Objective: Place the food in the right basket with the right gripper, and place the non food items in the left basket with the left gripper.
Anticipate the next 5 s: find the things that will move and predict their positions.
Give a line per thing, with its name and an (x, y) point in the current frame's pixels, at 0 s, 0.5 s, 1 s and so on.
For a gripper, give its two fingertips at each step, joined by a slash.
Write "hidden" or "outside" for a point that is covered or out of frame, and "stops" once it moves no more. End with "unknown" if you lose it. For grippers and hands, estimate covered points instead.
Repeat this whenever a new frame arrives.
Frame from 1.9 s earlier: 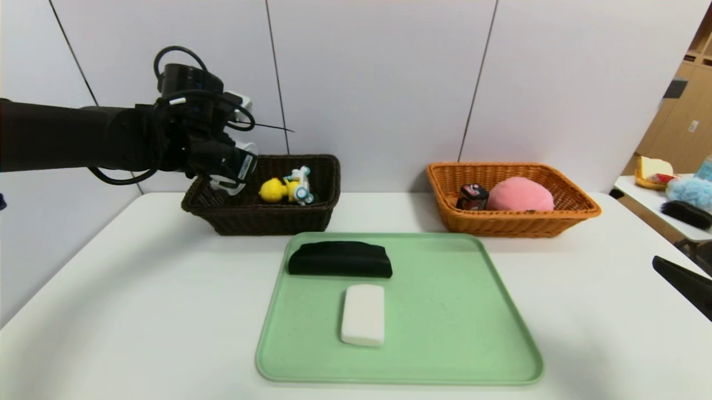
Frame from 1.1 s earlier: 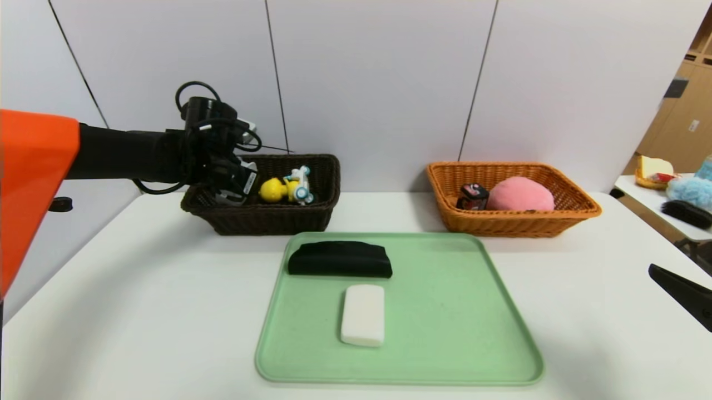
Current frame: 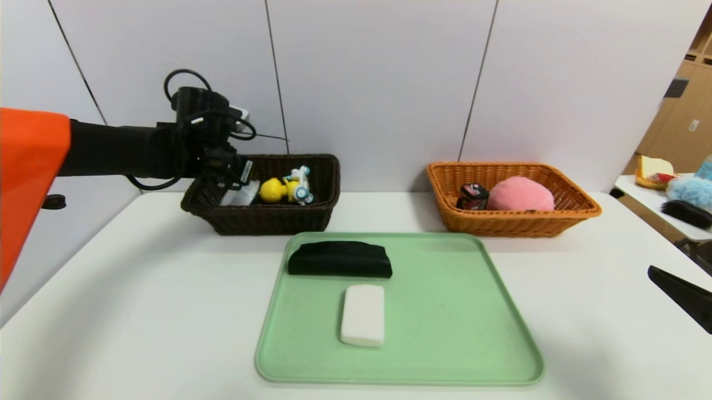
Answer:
white soap bar: (363, 314) (363, 314) (363, 314) (363, 314) (363, 314) (363, 314) (363, 314) (335, 265) (307, 216) (279, 169) (267, 162)
robot's left gripper: (221, 160)/(254, 171) (239, 97)/(285, 111) (303, 149)/(365, 158) (320, 246)/(382, 264) (339, 285)/(399, 303) (342, 301)/(399, 320) (347, 305)/(384, 317) (348, 303)/(380, 313) (320, 210)/(351, 220) (261, 169)/(290, 177) (251, 155)/(276, 164)
robot's right gripper: (670, 267)/outside (670, 269)/outside (672, 270)/outside (673, 269)/outside (678, 256)/outside (675, 255)/outside (674, 258)/outside (673, 261)/outside (671, 263)/outside (660, 245)/outside (651, 247)/outside

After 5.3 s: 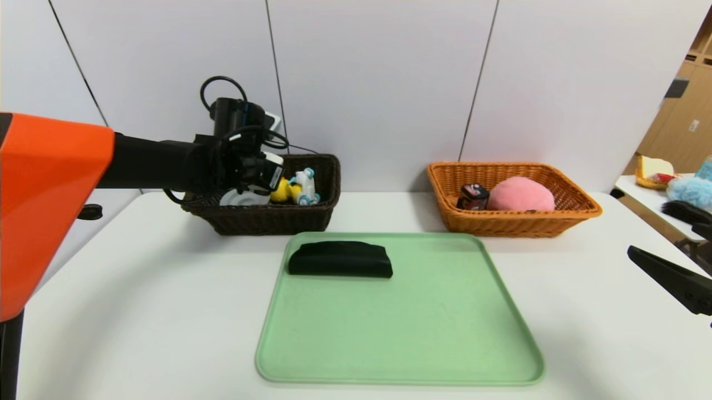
white soap bar: (264, 167) (262, 177) (256, 183) (251, 189) hidden hidden hidden hidden hidden hidden hidden
black glasses case: (339, 259) (339, 259) (339, 259) (339, 259) (339, 259) (339, 259) (339, 259) (339, 259) (339, 258) (338, 256) (328, 244)
robot's left gripper: (254, 164)/(278, 173) (252, 173)/(275, 182) (243, 164)/(277, 176) (266, 116)/(298, 148) (321, 179)/(327, 234) (338, 211)/(340, 260) (344, 227)/(346, 274) (344, 235)/(347, 279) (341, 242)/(343, 279) (340, 255)/(341, 271) (342, 237)/(343, 249)

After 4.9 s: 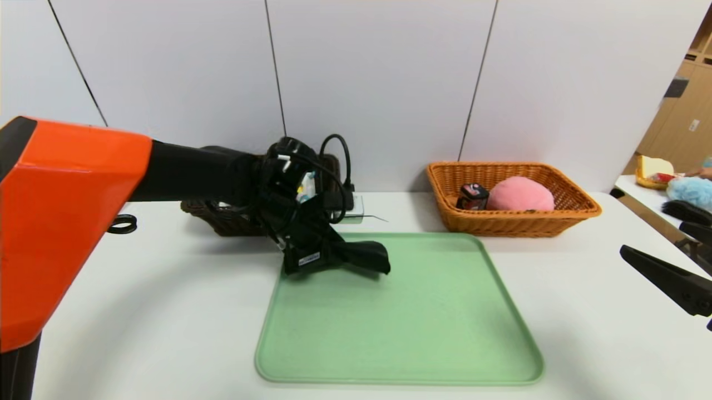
black glasses case: (338, 256) (299, 211) (260, 167) (244, 152) (244, 159) (246, 163) (245, 169) (241, 178) stops
robot's left gripper: (341, 247)/(342, 259) (337, 183)/(342, 193) (262, 142)/(271, 145) (239, 147)/(248, 150) (245, 155)/(253, 158) (246, 161)/(254, 164) (236, 150)/(261, 159) (219, 115)/(256, 127) (132, 82)/(194, 95) outside/(53, 132) outside/(31, 260)
robot's right gripper: (642, 245)/(700, 224) (638, 252)/(694, 229) (635, 256)/(690, 232) (634, 258)/(688, 232) (633, 259)/(687, 233) (632, 259)/(686, 234) (631, 259)/(685, 233) (633, 255)/(687, 230) (667, 218)/outside outside outside

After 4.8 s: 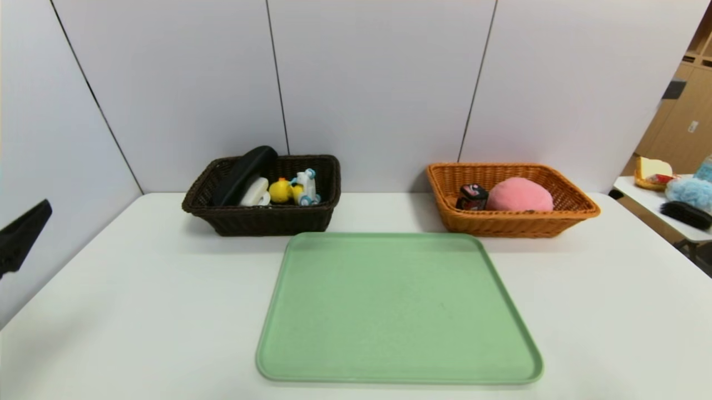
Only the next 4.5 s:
robot's left gripper: outside/(28, 207) outside/(25, 317) outside/(18, 372) outside/(14, 378) outside/(27, 390) outside outside outside outside outside

